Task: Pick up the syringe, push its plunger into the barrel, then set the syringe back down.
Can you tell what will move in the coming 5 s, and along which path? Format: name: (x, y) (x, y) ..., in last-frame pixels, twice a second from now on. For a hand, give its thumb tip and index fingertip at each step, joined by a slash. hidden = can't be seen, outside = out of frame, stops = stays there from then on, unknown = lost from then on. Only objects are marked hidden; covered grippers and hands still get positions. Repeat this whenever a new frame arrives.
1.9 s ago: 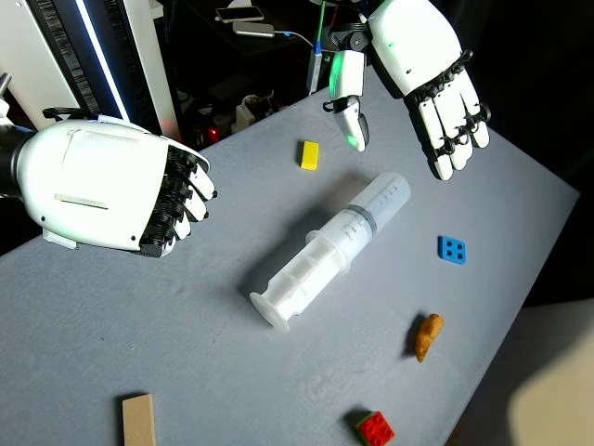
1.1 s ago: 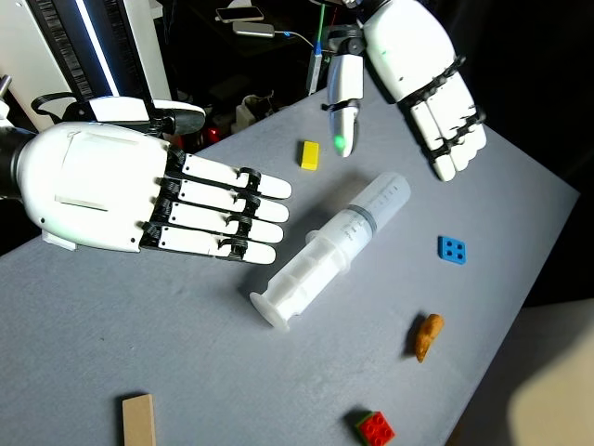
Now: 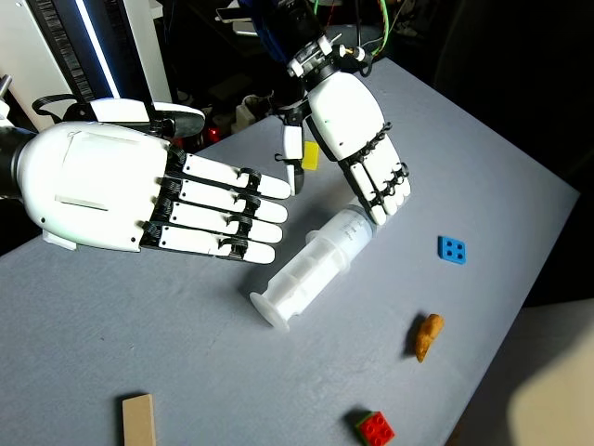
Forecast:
large translucent plastic syringe: (332, 250) (332, 250) (332, 250) (332, 250) (332, 250) (332, 250) (332, 250) (332, 250) (331, 245) (311, 250) (321, 240)
left robot hand: (204, 120)/(291, 190) (204, 121)/(291, 190) (204, 121)/(291, 190) (204, 121)/(291, 190) (204, 120)/(291, 189) (205, 118)/(291, 189) (205, 116)/(292, 188) (205, 115)/(291, 189) (206, 120)/(291, 191) (208, 115)/(294, 191) (198, 98)/(283, 203)
right robot hand: (295, 194)/(381, 224) (297, 207)/(385, 230) (299, 217)/(384, 242) (301, 227)/(383, 253) (303, 236)/(382, 263) (307, 238)/(386, 266) (311, 241)/(389, 269) (314, 241)/(381, 269) (311, 239)/(367, 256) (296, 228)/(337, 271) (302, 220)/(342, 271)

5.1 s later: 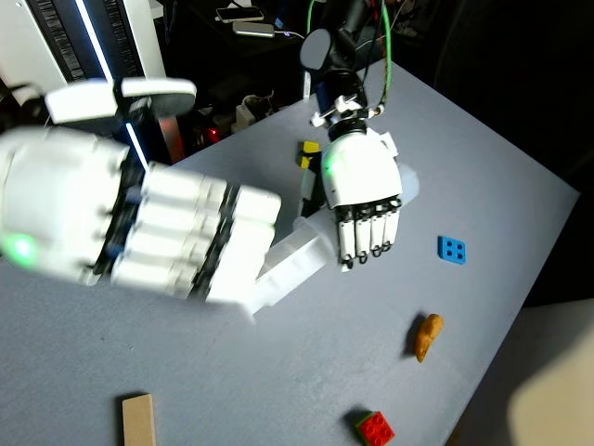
large translucent plastic syringe: (325, 238) (343, 236) (348, 237) (353, 235) (360, 230) (369, 224) (379, 216) (385, 211) (383, 211) (370, 220) (353, 229)
left robot hand: (195, 94)/(279, 206) (215, 177)/(250, 316) (248, 218)/(253, 351) (277, 199)/(282, 329) (298, 183)/(303, 312) (317, 166)/(323, 293) (338, 145)/(347, 268) (348, 124)/(359, 242) (343, 121)/(357, 241) (324, 141)/(349, 262) (302, 166)/(341, 287)
right robot hand: (304, 218)/(345, 270) (322, 212)/(365, 270) (327, 210)/(372, 269) (331, 208)/(377, 268) (336, 207)/(383, 267) (339, 205)/(386, 265) (340, 203)/(386, 265) (335, 202)/(378, 265) (330, 202)/(371, 266) (318, 211)/(356, 274) (304, 223)/(338, 284)

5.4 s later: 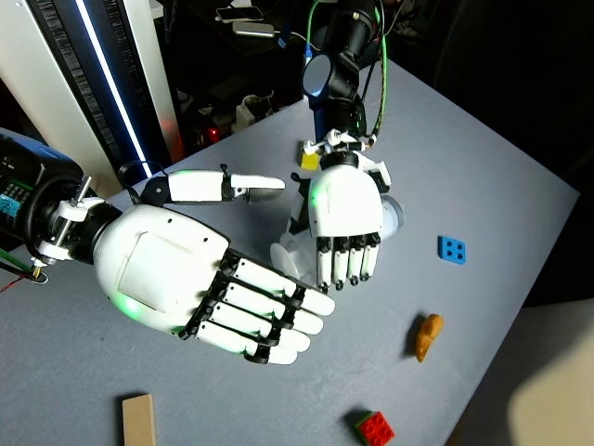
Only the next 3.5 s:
large translucent plastic syringe: (341, 237) (342, 245) (343, 253) (344, 258) stops
left robot hand: (285, 187)/(334, 308) (284, 184)/(334, 303) (283, 181)/(335, 298) (283, 178)/(337, 297) (283, 178)/(336, 298) (282, 179)/(335, 295) (278, 198)/(306, 275) (273, 214)/(275, 251)
right robot hand: (293, 233)/(323, 292) (295, 238)/(325, 300) (297, 242)/(328, 307) (295, 246)/(333, 313) (297, 234)/(358, 301) (311, 218)/(397, 269) (346, 203)/(405, 230) (358, 201)/(386, 206)

